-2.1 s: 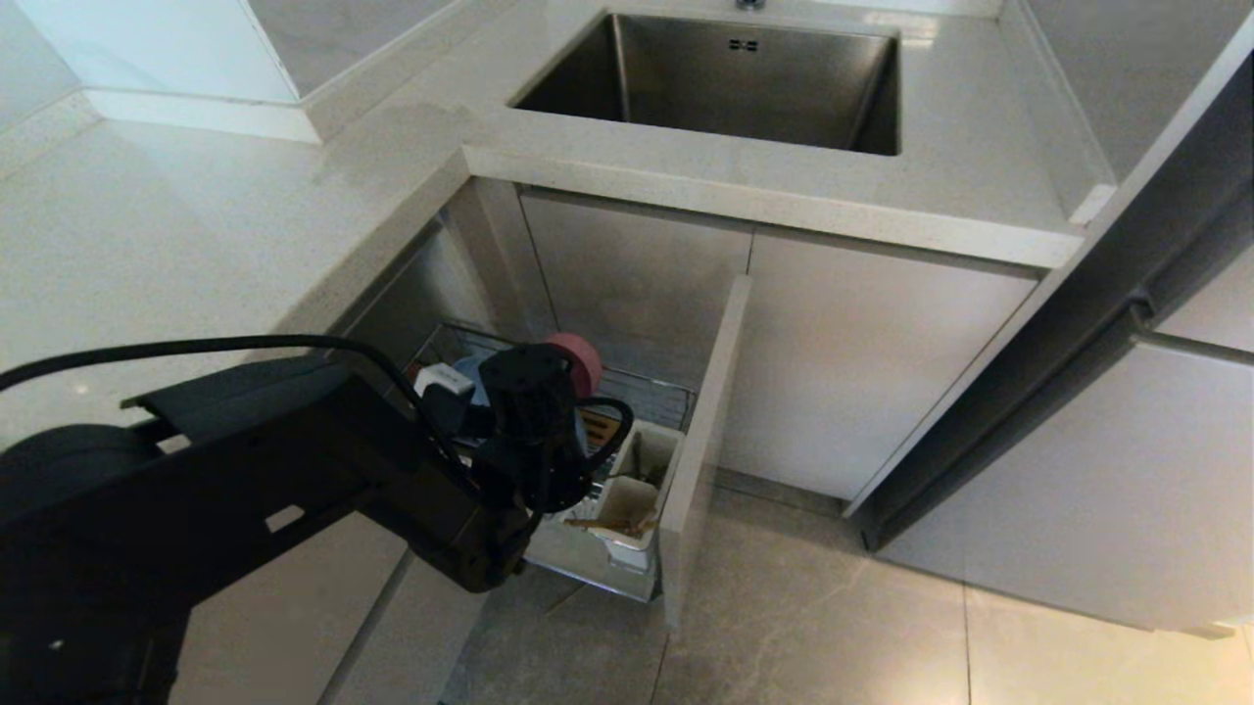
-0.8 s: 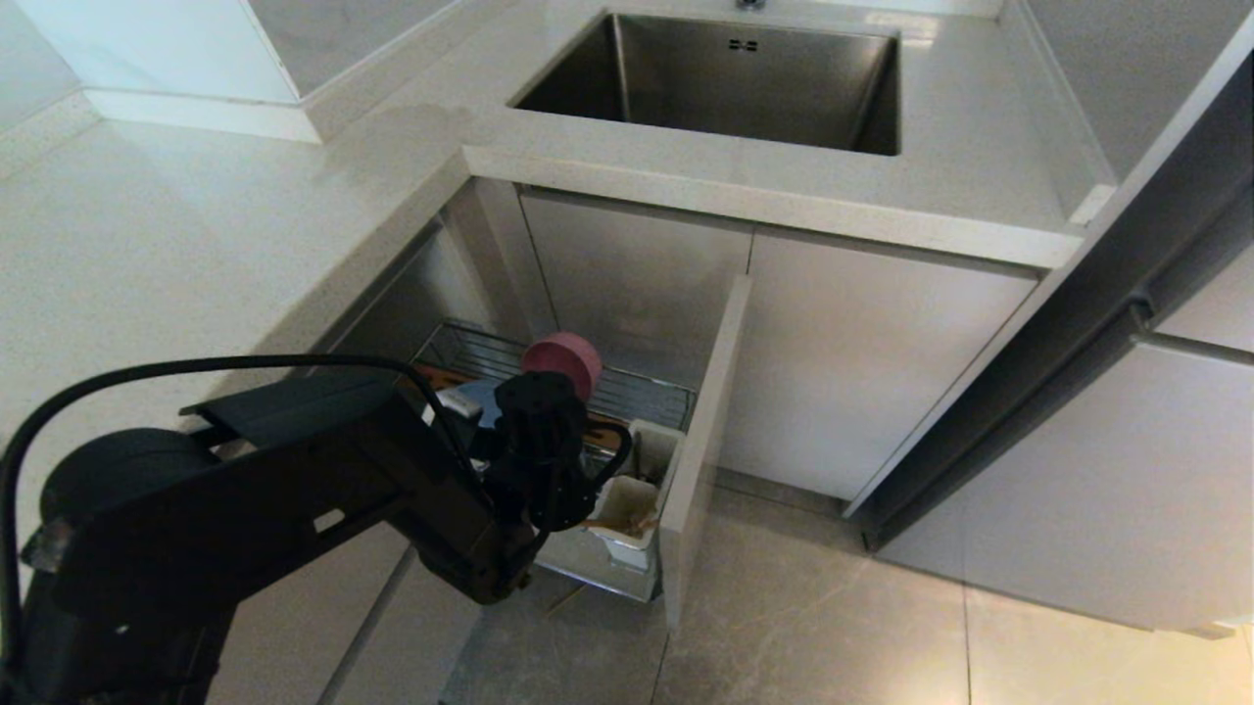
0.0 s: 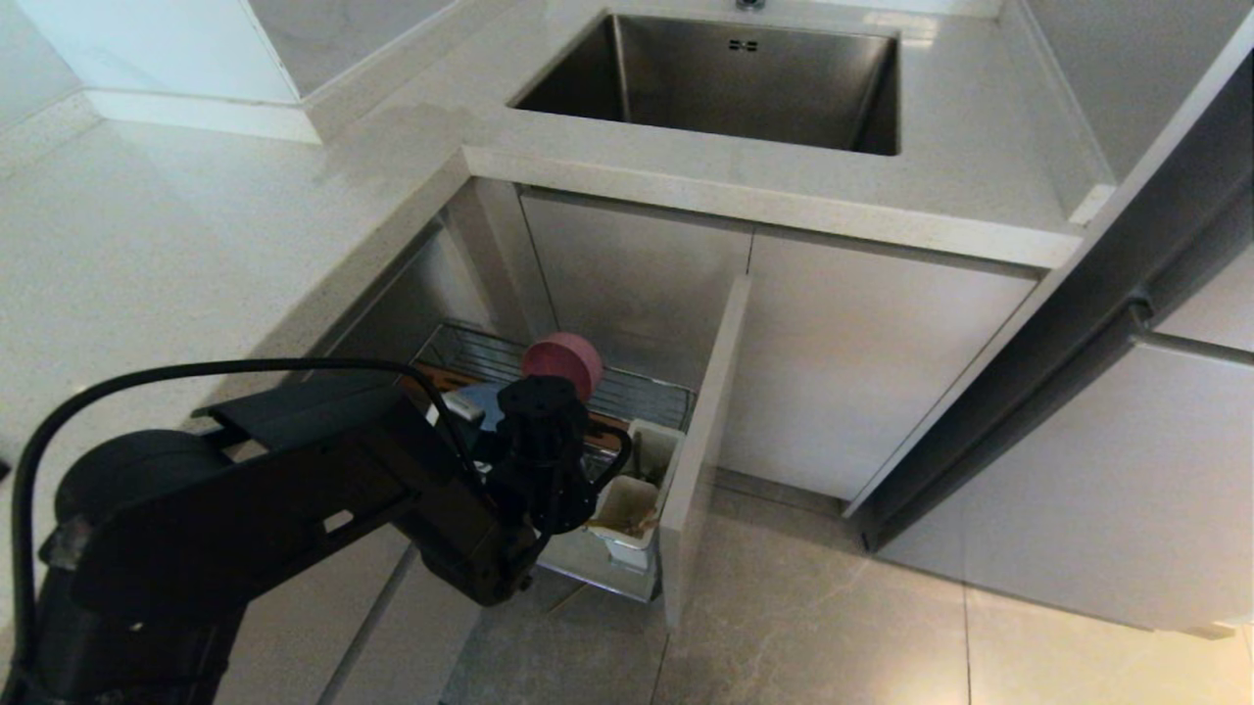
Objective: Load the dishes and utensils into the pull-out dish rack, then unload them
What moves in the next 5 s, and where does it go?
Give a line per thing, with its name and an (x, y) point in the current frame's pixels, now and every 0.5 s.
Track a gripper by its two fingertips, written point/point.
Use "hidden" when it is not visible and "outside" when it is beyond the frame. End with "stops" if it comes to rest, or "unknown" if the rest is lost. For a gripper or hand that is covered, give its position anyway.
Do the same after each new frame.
robot's left gripper: (520, 386)/(521, 384) (517, 388)/(521, 380) (506, 405)/(531, 359) (495, 397)/(529, 333) (481, 382)/(523, 311) (464, 365)/(511, 286) (451, 297)/(463, 277) (373, 198)/(374, 196) (113, 54)/(116, 52) outside outside

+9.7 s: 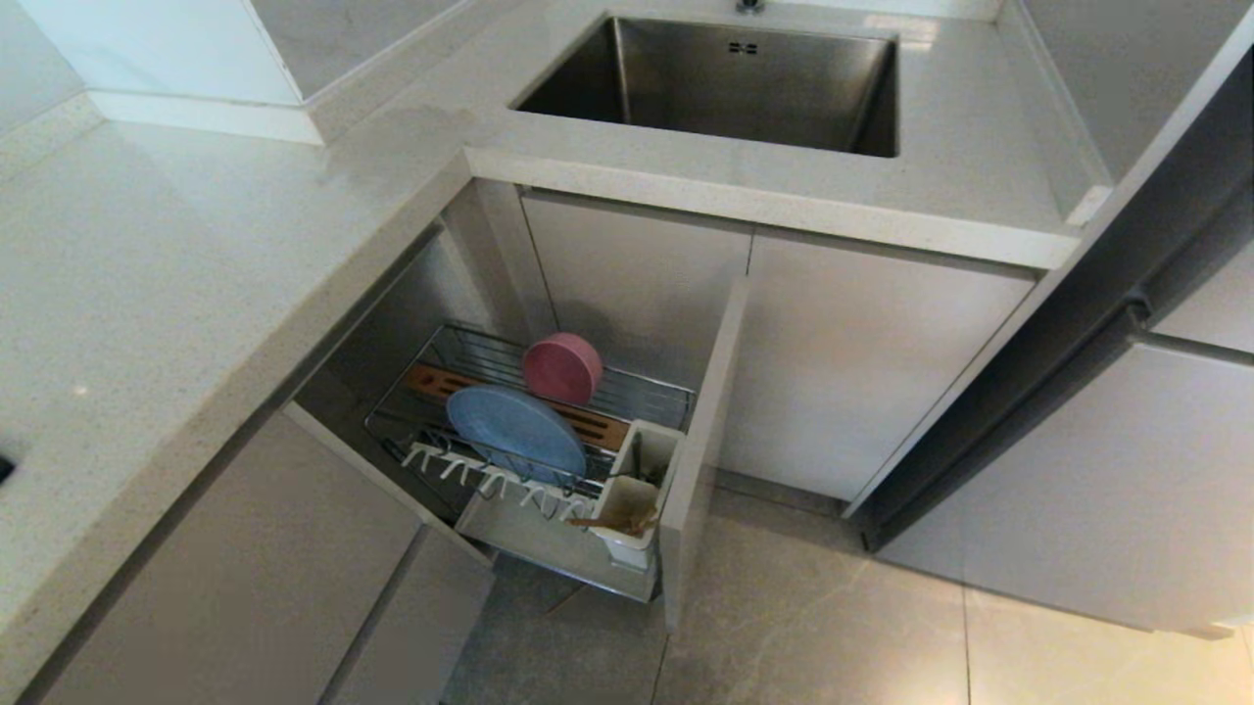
robot's left gripper: outside outside (110, 299)/(112, 301) (243, 282)/(245, 282) (352, 298)/(354, 296) (438, 365)/(440, 364) (450, 382)/(490, 350) (467, 407)/(529, 357) (466, 425)/(534, 372) (477, 430)/(545, 378) (480, 436)/(548, 383)

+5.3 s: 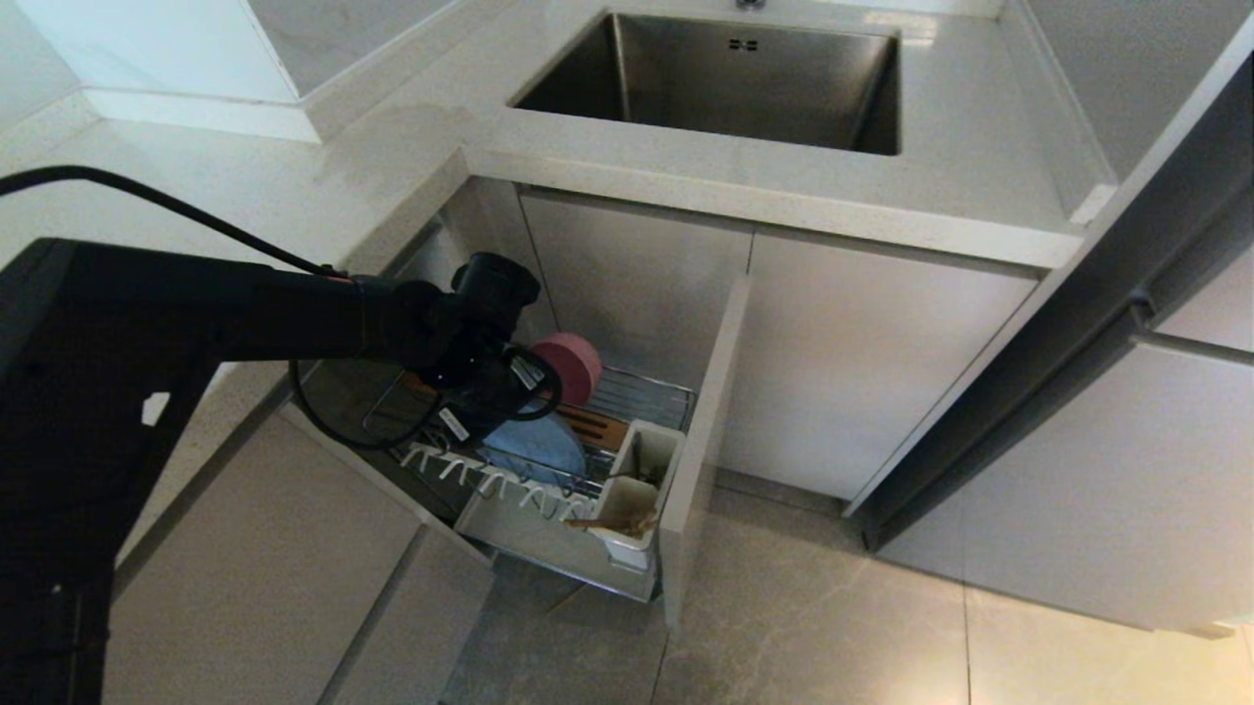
blue plate: (515, 435) (499, 431) (454, 421) (427, 398) (421, 345) (313, 247) (206, 148) (99, 128) (37, 202) (1, 275) (9, 283)
robot's left gripper: (482, 435)/(548, 384) (511, 410)/(523, 401) (508, 406)/(520, 397) (508, 363)/(512, 360) (538, 330)/(543, 327) (542, 292)/(547, 287) (294, 136)/(300, 131) (119, 99)/(127, 99) (37, 275)/(46, 277) outside/(3, 322) (20, 337)/(30, 340)

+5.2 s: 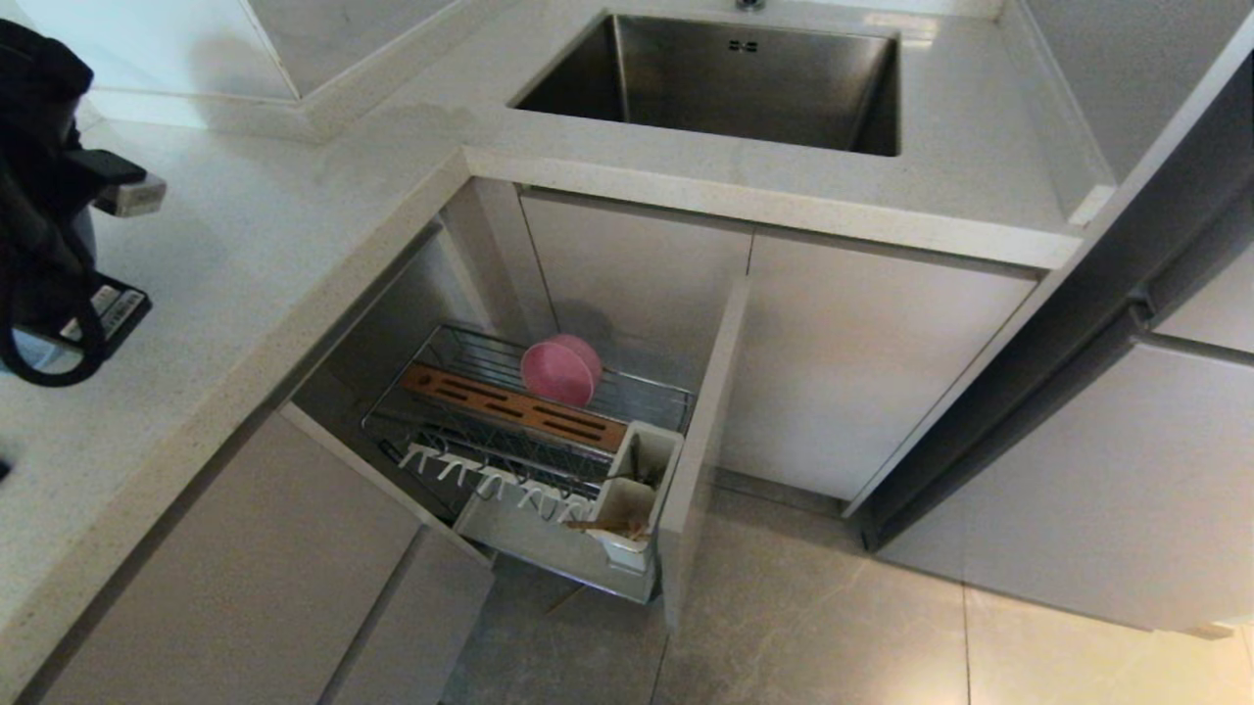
blue plate: (12, 286) (52, 290) (63, 290) (92, 282) (100, 280) stops
robot's left gripper: (49, 331)/(58, 334) (102, 342)/(110, 346) (110, 344)/(117, 347) (101, 329)/(130, 341) (49, 297)/(156, 340) outside/(98, 302) outside outside outside (140, 324)/(142, 321) (310, 317)/(311, 314)

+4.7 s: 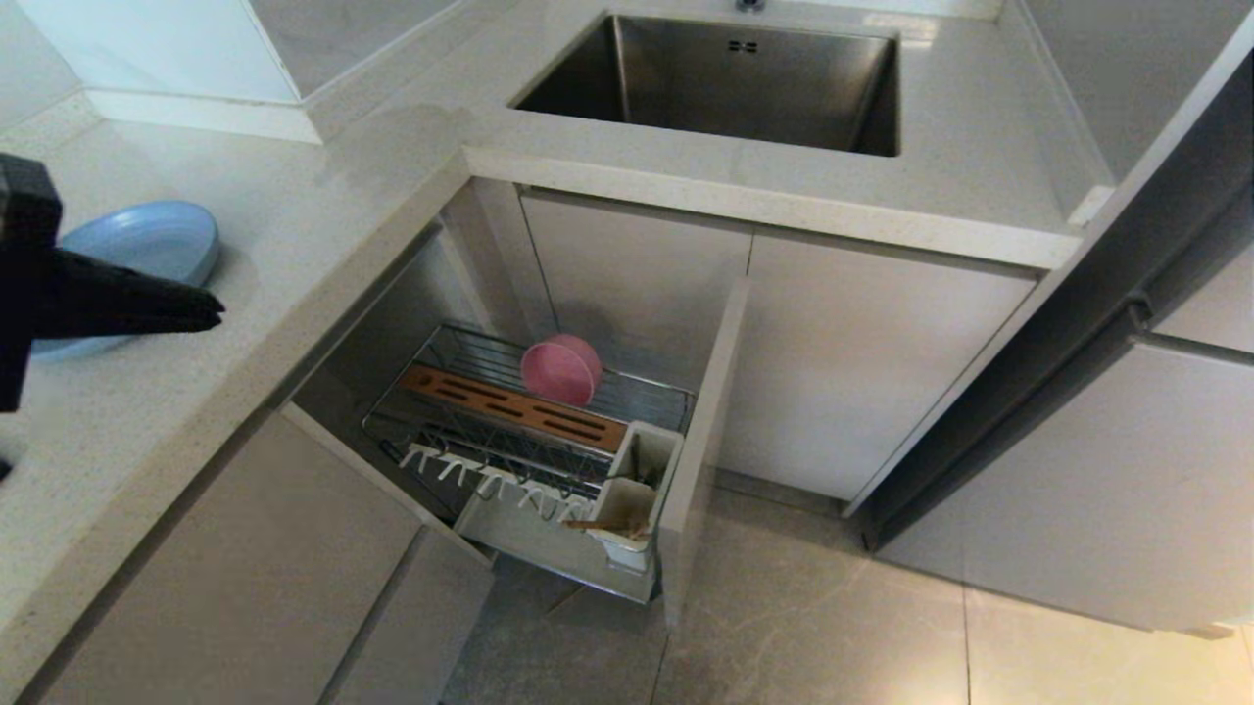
robot's left gripper: (210, 305)/(211, 302) (376, 335)/(378, 333) (476, 353)/(478, 352) (527, 362)/(529, 361) (534, 365)/(536, 364) (534, 366)/(536, 365) (527, 372)/(544, 360) (526, 372)/(574, 335) (532, 372)/(588, 332) stops

